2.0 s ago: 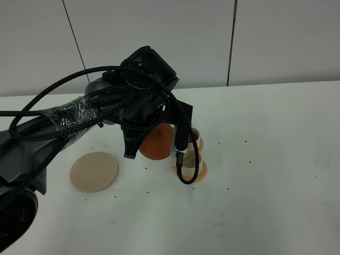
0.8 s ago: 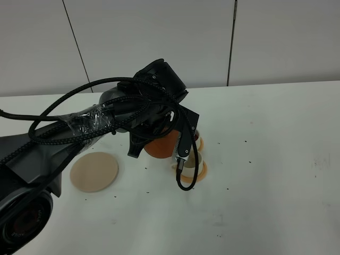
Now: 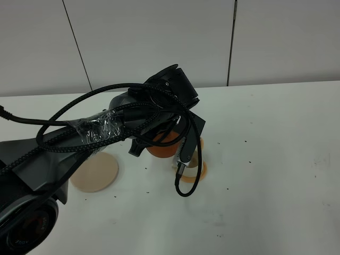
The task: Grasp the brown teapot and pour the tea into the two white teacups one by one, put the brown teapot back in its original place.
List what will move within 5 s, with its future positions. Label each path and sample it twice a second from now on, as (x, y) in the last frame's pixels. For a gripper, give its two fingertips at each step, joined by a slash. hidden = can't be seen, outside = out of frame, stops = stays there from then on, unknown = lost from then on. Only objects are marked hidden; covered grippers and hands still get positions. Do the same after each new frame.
black robot gripper: (143, 140)/(143, 133) (141, 142)/(141, 135) (141, 142)/(141, 135) (140, 142)/(140, 135) (141, 140)/(141, 133) (140, 138)/(140, 131) (139, 137)/(140, 130) (140, 136)/(140, 129) (143, 134)/(143, 127) (148, 131)/(149, 124) (148, 127)/(149, 121)

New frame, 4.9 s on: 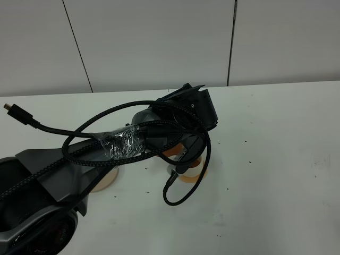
brown teapot: (166, 138) (166, 135) (166, 133) (166, 131) (166, 129) (167, 128) (168, 127) stops
black robot gripper: (148, 128)/(149, 122) (149, 124)/(150, 118) (150, 120)/(151, 114) (151, 116)/(152, 110) (152, 114)/(153, 108) (153, 112)/(154, 106) (154, 111)/(155, 106) stops

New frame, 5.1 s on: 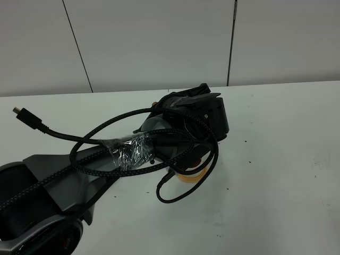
brown teapot: (169, 126) (169, 126) (170, 127) (170, 128) (170, 130) (170, 131) (155, 148) (146, 150) (149, 153) stops
black robot gripper: (156, 110)/(157, 105) (156, 110)/(157, 105) (156, 111)/(157, 105) (157, 113)/(158, 107) (157, 117)/(157, 111) (151, 127)/(151, 120) (133, 150)/(134, 143) (124, 152)/(126, 145) (128, 155)/(129, 148) (127, 156)/(128, 149) (125, 156)/(126, 149)

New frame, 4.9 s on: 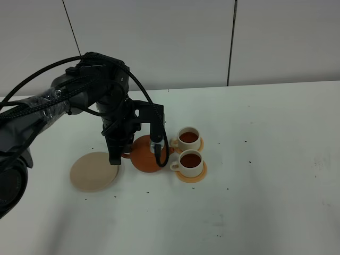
brown teapot: (149, 153) (149, 154) (143, 145) (124, 146) (105, 146) (99, 152) (96, 159) (94, 164) stops
black robot gripper: (125, 156)/(126, 149) (125, 156)/(126, 149) (120, 151)/(121, 145) (107, 156)/(104, 151) (93, 161)/(87, 158) (89, 169)/(82, 166) (88, 178)/(81, 175) (86, 185)/(79, 183) (85, 188)/(78, 187) (86, 183)/(75, 182) (80, 178)/(59, 176)

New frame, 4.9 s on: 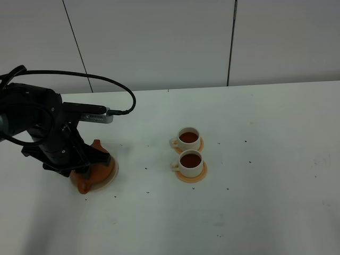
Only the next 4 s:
black robot gripper: (88, 178)/(68, 176) (36, 181)/(9, 175) (5, 229)/(0, 223) outside outside outside outside outside outside

